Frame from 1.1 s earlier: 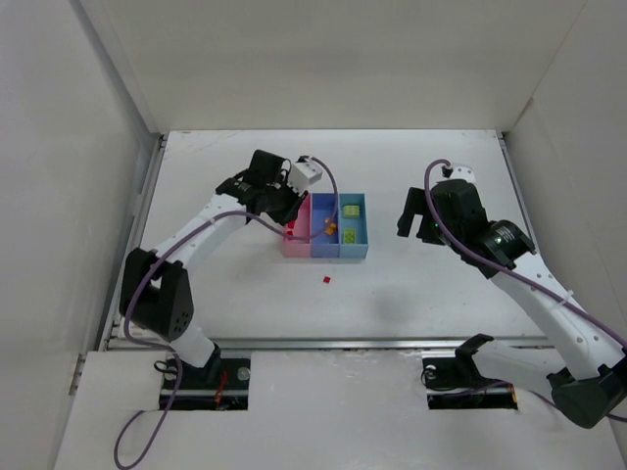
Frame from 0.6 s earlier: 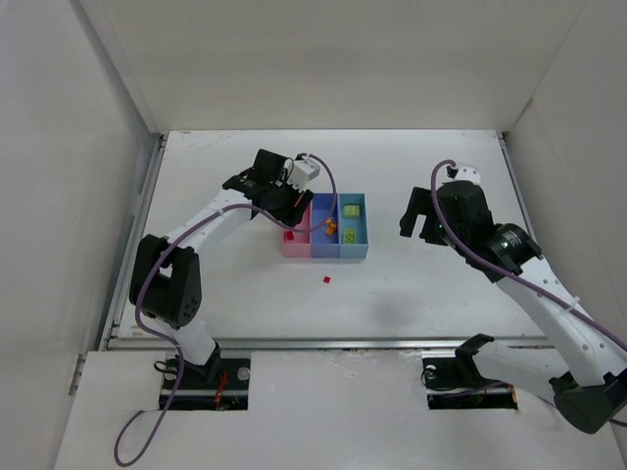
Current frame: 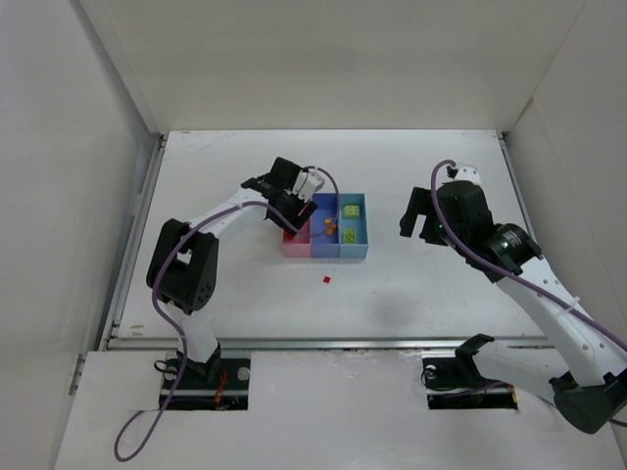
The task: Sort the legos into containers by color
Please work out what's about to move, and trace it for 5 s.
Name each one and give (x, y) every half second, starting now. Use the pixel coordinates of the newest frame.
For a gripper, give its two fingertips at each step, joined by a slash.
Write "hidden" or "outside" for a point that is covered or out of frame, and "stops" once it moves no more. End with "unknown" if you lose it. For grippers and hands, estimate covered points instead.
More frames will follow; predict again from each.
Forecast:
robot's left gripper: (279, 216)/(296, 230) (270, 217)/(289, 229) (279, 209)/(296, 222) (324, 263)/(330, 287) (322, 273)/(335, 293) (320, 271)/(334, 285) (324, 275)/(333, 284) (330, 277)/(332, 279) (330, 278)/(333, 281) (306, 215)/(310, 218) (281, 215)/(293, 222)

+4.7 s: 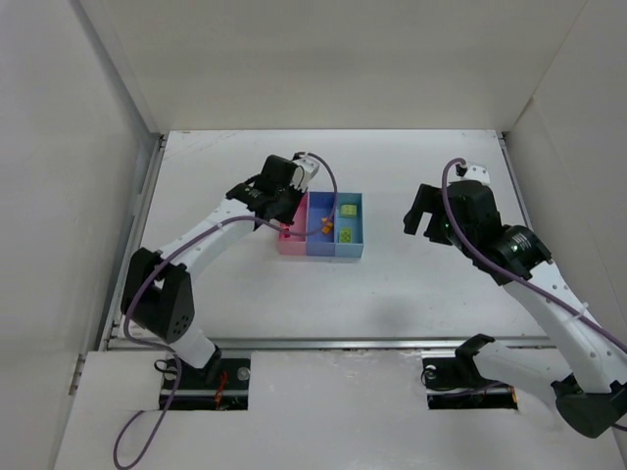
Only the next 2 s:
robot's left gripper: (290, 212)/(294, 214) (281, 215)/(295, 223) (261, 183)/(284, 191) (118, 184)/(149, 174) (111, 188)/(143, 177)
robot's right gripper: (407, 217)/(443, 224) (407, 217)/(443, 224) (413, 216)/(449, 224) (444, 200)/(484, 212) (458, 198)/(499, 212)

